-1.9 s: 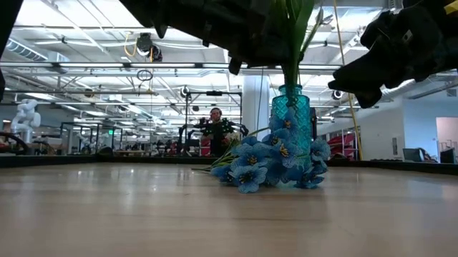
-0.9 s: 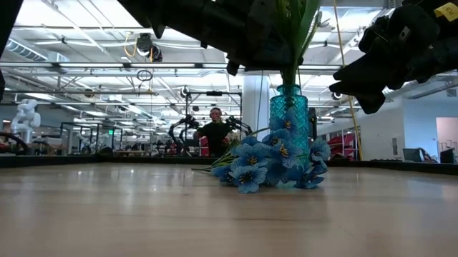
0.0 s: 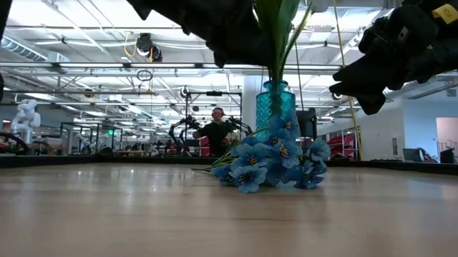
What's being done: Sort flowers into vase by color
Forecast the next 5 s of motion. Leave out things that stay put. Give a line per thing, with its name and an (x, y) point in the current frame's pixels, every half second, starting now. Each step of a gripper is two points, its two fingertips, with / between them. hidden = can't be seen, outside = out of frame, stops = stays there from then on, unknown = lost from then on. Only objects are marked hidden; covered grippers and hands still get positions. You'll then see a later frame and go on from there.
blue flower bunch: (270, 159) (270, 159) (270, 159) (270, 159) (270, 159) (270, 159) (270, 159) (270, 159) (271, 160) (254, 162) (200, 100)
robot's left gripper: (274, 61)/(279, 53) (268, 67)/(272, 60) (244, 71)/(245, 65) (211, 87)/(204, 86) (197, 115)/(184, 119) (186, 118)/(175, 119) (181, 142)/(168, 146) (204, 161)/(187, 167) (216, 167)/(200, 174) (172, 187)/(170, 187) (96, 164)/(95, 163)
robot's right gripper: (334, 78)/(331, 88) (334, 77)/(331, 89) (334, 78)/(331, 89) (333, 79)/(331, 90) (333, 86)/(332, 97) (331, 87)/(331, 98) (333, 92)/(333, 103) (333, 93)/(333, 104) (333, 94)/(334, 106) (332, 96)/(333, 107) (333, 101)/(335, 111)

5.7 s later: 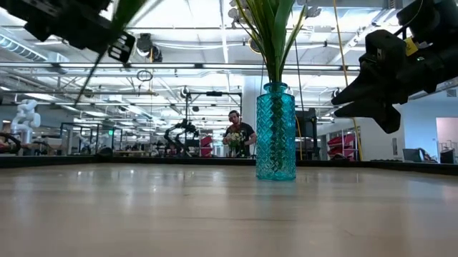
blue flower bunch: (124, 13) (116, 14) (111, 14) (57, 23) hidden hidden hidden hidden hidden hidden hidden
robot's left gripper: (114, 41)/(113, 40) (118, 6)/(117, 5) (117, 4)/(115, 3) outside outside outside outside outside outside outside outside

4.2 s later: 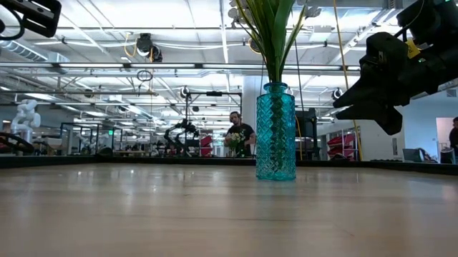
robot's left gripper: outside outside outside outside outside outside outside (79, 69)/(62, 66) (119, 82)/(112, 78) (117, 84)/(116, 84) (119, 75)/(119, 75)

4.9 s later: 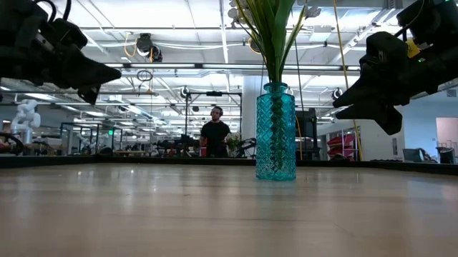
robot's right gripper: (334, 105)/(337, 115) (334, 105)/(337, 115) (334, 104)/(336, 114) (341, 112)/(339, 114) (348, 94)/(348, 94) (349, 72)/(349, 72) (360, 67)/(360, 67) stops

